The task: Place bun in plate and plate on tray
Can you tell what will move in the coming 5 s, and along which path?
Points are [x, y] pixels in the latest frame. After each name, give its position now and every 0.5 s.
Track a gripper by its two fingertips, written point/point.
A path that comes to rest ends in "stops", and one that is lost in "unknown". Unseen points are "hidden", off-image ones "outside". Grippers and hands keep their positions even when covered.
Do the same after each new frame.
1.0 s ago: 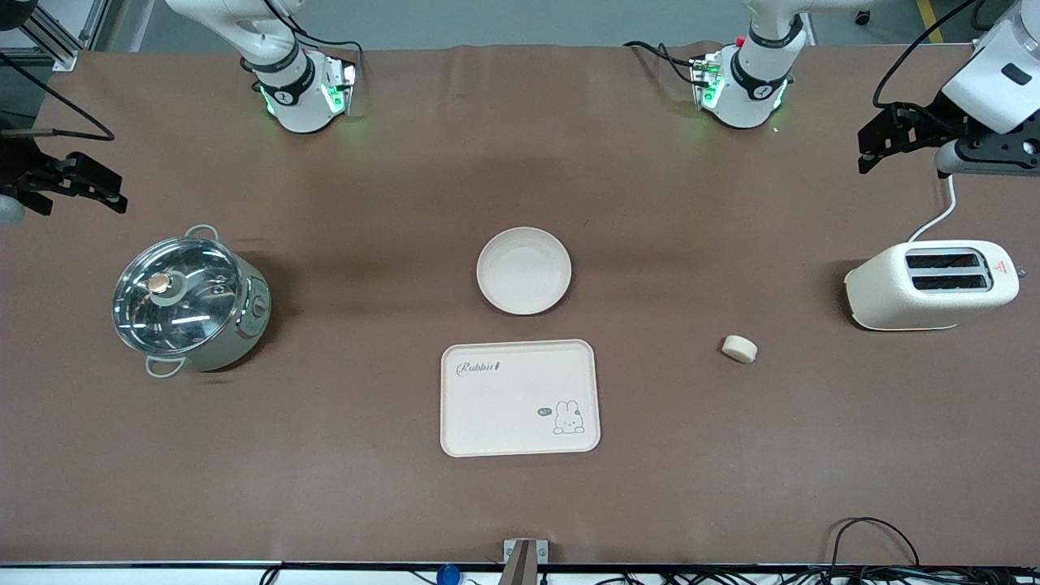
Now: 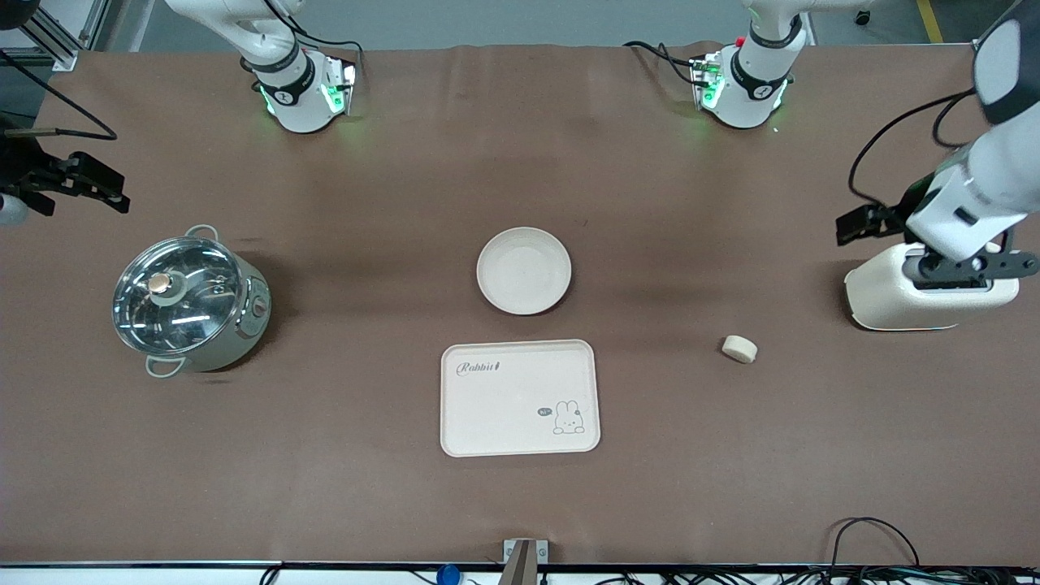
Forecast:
small white bun: [739, 348] [739, 348] [739, 348] [739, 348] [739, 348] [738, 347] [707, 332] [621, 301] [558, 292] [537, 288] [540, 294]
robot's left gripper: [841, 239]/[902, 238] [791, 305]/[834, 287] [755, 346]/[785, 318] [751, 367]/[770, 334] [740, 369]/[755, 339] [729, 364]/[738, 343] [702, 342]/[708, 331] [609, 303]/[616, 293] [544, 287]/[552, 274] [527, 285]/[539, 266] [549, 302]/[573, 267]
robot's right gripper: [52, 209]/[123, 206] [116, 235]/[179, 225] [241, 270]/[298, 265] [325, 294]/[378, 288] [404, 291]/[452, 288] [452, 275]/[496, 274] [451, 285]/[493, 285] [450, 285]/[492, 285] [450, 281]/[492, 281] [453, 281]/[493, 279] [465, 281]/[487, 280]

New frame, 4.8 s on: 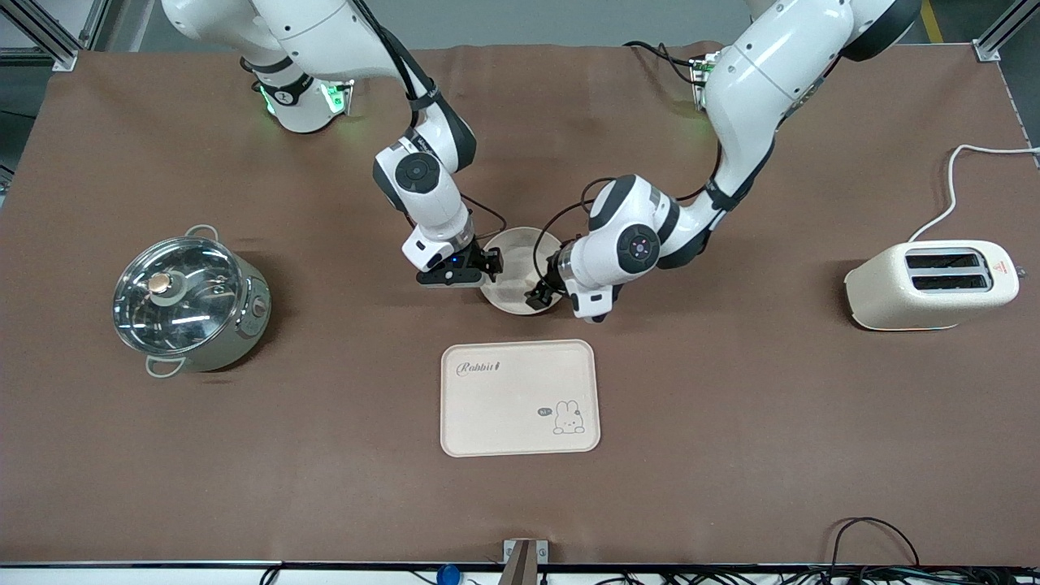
small white bun: [538, 292] [542, 296] [547, 299] [553, 319] [542, 370] [526, 413] [530, 419] stops
round cream plate: [523, 270] [528, 276] [532, 282] [540, 300] [532, 349] [518, 393] [522, 398] stops
robot's left gripper: [529, 295]/[548, 263] [604, 309]/[632, 270] [696, 298]/[736, 262] [812, 260]/[872, 241] [877, 211]/[950, 204] [862, 179]/[931, 175] [857, 180]/[926, 177] [864, 182]/[935, 182] stops
robot's right gripper: [459, 280]/[492, 279] [476, 281]/[479, 281] [479, 282]/[481, 282] [496, 285]/[499, 285] [472, 351]/[474, 352] [475, 377]/[478, 377] [477, 383]/[479, 384] [475, 385]/[478, 386] [457, 384]/[488, 393] [431, 367]/[472, 382] [325, 329]/[370, 349]

